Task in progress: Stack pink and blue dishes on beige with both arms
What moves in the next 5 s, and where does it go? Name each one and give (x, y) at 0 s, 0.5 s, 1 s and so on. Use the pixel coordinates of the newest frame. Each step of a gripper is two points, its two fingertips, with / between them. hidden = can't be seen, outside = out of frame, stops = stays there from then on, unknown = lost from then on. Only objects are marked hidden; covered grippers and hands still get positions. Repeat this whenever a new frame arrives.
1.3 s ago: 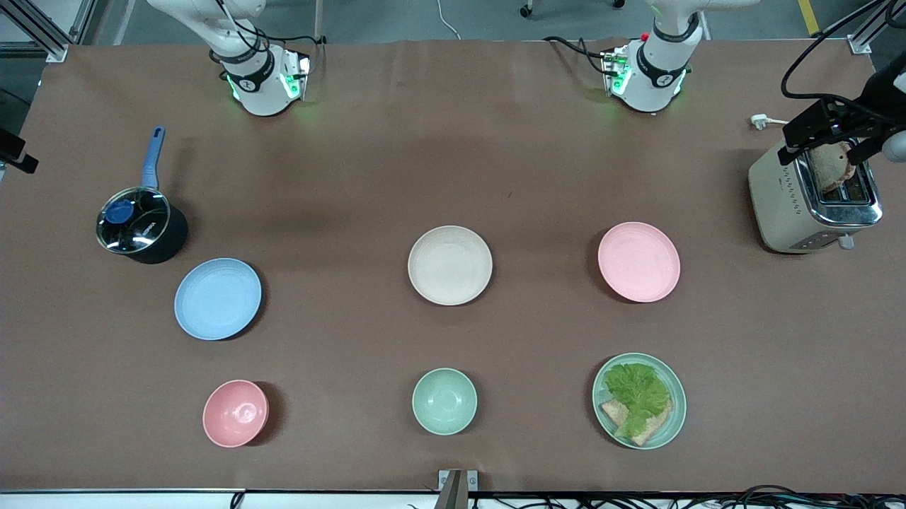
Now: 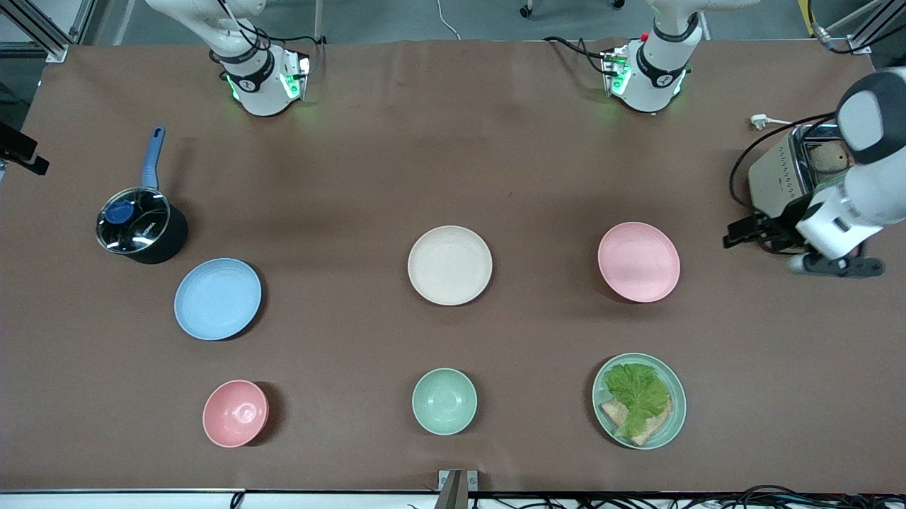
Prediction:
pink plate: (638, 262) (638, 262) (638, 262) (633, 267) (600, 269) (503, 270) (458, 266) (450, 265) stops
blue plate: (218, 298) (218, 298) (218, 298) (218, 298) (218, 298) (218, 298) (218, 298) (219, 298) (201, 303) (248, 312) (360, 294)
robot's left gripper: (727, 244)/(770, 247) (673, 274)/(706, 278) (660, 271)/(684, 275) (666, 273)/(671, 274) (641, 273)/(643, 273) (538, 268)/(540, 269) (491, 260)/(493, 260) (480, 260)/(490, 260) (515, 248)/(554, 248) (651, 252)/(702, 252) (758, 187)/(820, 189)
robot's right gripper: outside/(44, 169) outside/(42, 169) outside/(40, 169) outside/(41, 189) (56, 294)/(102, 294) (130, 315)/(163, 310) (164, 302)/(187, 299) (183, 298)/(190, 298) (171, 299)/(172, 299) (194, 304)/(196, 304) (323, 289)/(325, 289)

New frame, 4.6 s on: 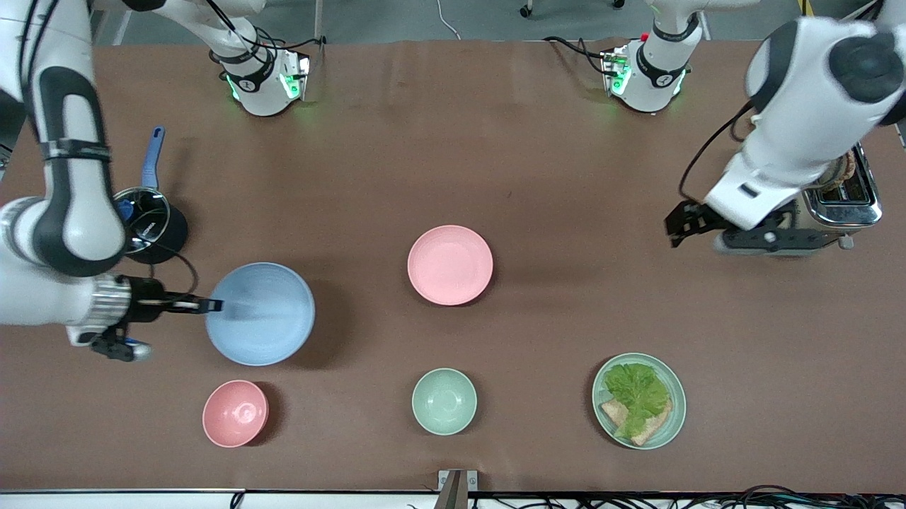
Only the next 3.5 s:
blue plate: (260, 314) (385, 289) (431, 272) (441, 266) (449, 262) stops
robot's left gripper: (675, 243)/(727, 244) (774, 179)/(838, 180) (810, 149)/(878, 148) (805, 152)/(871, 149) stops
robot's right gripper: (219, 304)/(220, 305) (345, 282)/(347, 282) (393, 264)/(395, 265) (407, 253)/(410, 253) (409, 250)/(416, 250) (314, 277)/(348, 281) (127, 251)/(173, 268) outside/(28, 217)

